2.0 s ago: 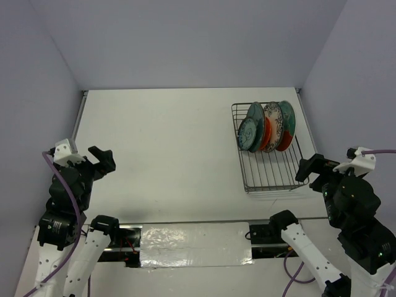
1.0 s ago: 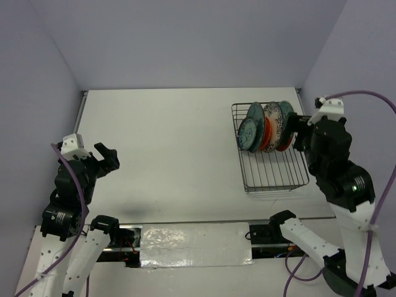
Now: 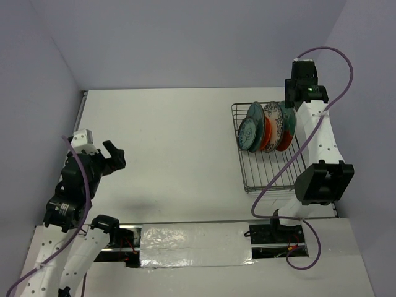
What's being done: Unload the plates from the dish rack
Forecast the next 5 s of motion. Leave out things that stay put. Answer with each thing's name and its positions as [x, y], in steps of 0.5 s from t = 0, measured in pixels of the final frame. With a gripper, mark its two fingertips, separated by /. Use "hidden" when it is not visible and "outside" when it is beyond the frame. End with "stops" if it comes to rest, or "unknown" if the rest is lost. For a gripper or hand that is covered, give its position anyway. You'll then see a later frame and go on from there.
red and teal flower plate: [284, 126] [284, 126] [284, 126] [284, 126] [284, 125] [286, 120] [289, 110] [292, 91] [274, 69] [208, 140] [189, 153]
robot's left gripper: [100, 156]/[123, 149] [101, 156]/[124, 150] [101, 156]/[124, 150] [101, 156]/[124, 150] [101, 156]/[124, 150] [101, 156]/[124, 150] [101, 156]/[124, 150] [101, 156]/[124, 150] [100, 156]/[123, 150] [130, 145]/[147, 152] [146, 147]/[159, 154]
robot's right gripper: [295, 104]/[310, 103] [291, 112]/[302, 111] [295, 114]/[298, 114] [295, 114]/[298, 113] [296, 114]/[298, 114] [297, 112]/[299, 111] [304, 98]/[306, 97] [309, 77]/[311, 77] [300, 55]/[302, 55] [223, 118]/[224, 117] [206, 127]/[207, 127]

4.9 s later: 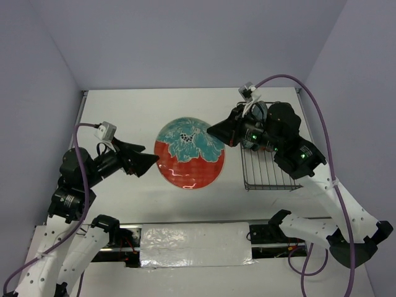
red and teal flower plate: [189, 153] [186, 153] [174, 147] [167, 128] [167, 124] [166, 129] stops
robot's left gripper: [145, 147]/[159, 155] [159, 153]/[160, 153] [151, 153]/[151, 153] [148, 134]/[148, 133] [150, 129]/[154, 124] [139, 145]/[149, 130] [118, 135]/[137, 124] [113, 155]/[134, 149] stops
robot's right gripper: [207, 128]/[208, 127] [202, 127]/[203, 126] [229, 119]/[247, 117] [239, 131]/[259, 127] [236, 134]/[257, 130] [241, 118]/[265, 118] [255, 114]/[275, 112] [261, 114]/[273, 112] [267, 116]/[270, 115] [266, 115]/[269, 115] [268, 112]/[270, 111]

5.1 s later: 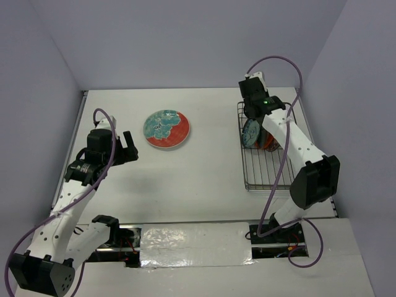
large dark teal plate: [260, 122] [267, 107] [245, 112] [190, 155] [179, 154] [176, 147] [163, 136] [159, 123] [164, 124] [164, 126] [166, 128]
robot's left gripper: [115, 155]/[137, 150] [115, 155]/[137, 150] [136, 145]/[153, 151] [142, 148]/[155, 161] [153, 154]/[155, 158] [155, 150]/[156, 150] [141, 148]/[142, 147] [144, 130]/[145, 128] [149, 132]/[150, 130] [150, 134]/[152, 130] [152, 142]/[157, 132]
robot's right gripper: [269, 111]/[271, 110] [278, 95]/[280, 95] [265, 100]/[268, 99] [205, 142]/[206, 141] [197, 138]/[198, 136] [191, 133]/[203, 122] [224, 124]/[242, 120] [234, 132]/[254, 127] [233, 133]/[253, 129] stops

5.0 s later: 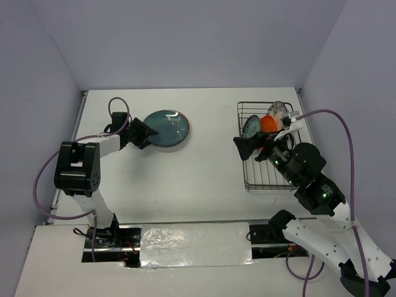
robot's left gripper: [152, 142]/[157, 132] [153, 142]/[160, 131] [151, 142]/[161, 127] [150, 142]/[163, 128] [145, 144]/[159, 131] [132, 147]/[148, 134] [111, 153]/[132, 145] [117, 161]/[139, 155] stops
robot's right gripper: [233, 136]/[254, 132] [233, 137]/[254, 133] [233, 138]/[254, 133] [234, 137]/[255, 133] [234, 137]/[255, 133] [232, 137]/[253, 134] [268, 113]/[292, 115] [283, 110]/[295, 109] [287, 115]/[290, 115] [286, 113]/[288, 112] [283, 111]/[285, 110]

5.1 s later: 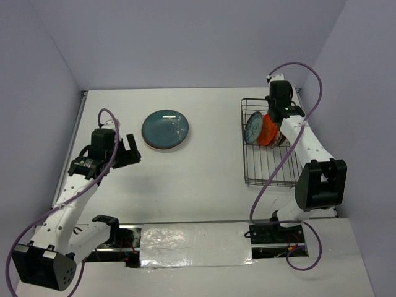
cream plate with blue floral rim: [277, 124] [275, 124] [274, 124] [274, 122] [275, 110] [264, 98] [225, 112] [191, 159] [187, 152] [173, 145] [159, 133]
robot's left gripper: [119, 160]/[140, 155] [119, 160]/[140, 155] [119, 160]/[140, 155] [119, 160]/[140, 155] [119, 160]/[140, 156] [120, 158]/[141, 154] [142, 143]/[156, 151] [151, 148]/[162, 154] [162, 153]/[164, 154] [153, 149]/[154, 149] [143, 136]/[144, 134]
robot's right gripper: [282, 110]/[284, 110] [281, 110]/[283, 109] [279, 110]/[280, 109] [280, 109]/[282, 108] [286, 94]/[287, 93] [295, 72]/[297, 71] [230, 116]/[231, 115] [211, 140]/[212, 139] [206, 135]/[207, 135] [212, 128]/[226, 124] [234, 131]/[252, 130]

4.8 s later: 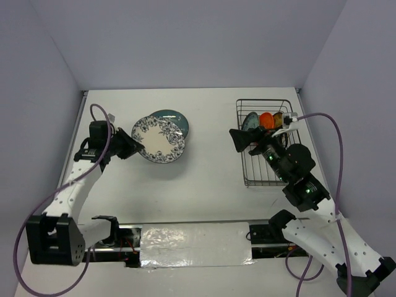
cream plate with blue floral rim: [158, 139] [160, 126] [162, 124] [162, 128] [163, 129] stops
robot's left gripper: [142, 147]/[143, 146] [146, 131]/[146, 130] [148, 131]/[150, 128] [146, 138]/[153, 128] [144, 140]/[156, 127] [145, 142]/[159, 128] [147, 142]/[162, 130] [148, 143]/[163, 131] [137, 151]/[153, 140] [105, 144]/[126, 133] [109, 156]/[131, 150]
robot's right gripper: [230, 128]/[247, 128] [236, 135]/[255, 133] [236, 138]/[255, 137] [237, 138]/[257, 137] [240, 140]/[259, 138] [240, 140]/[260, 139] [240, 142]/[261, 140] [239, 143]/[260, 141] [235, 149]/[256, 147] [247, 136]/[270, 136] [256, 118]/[268, 118]

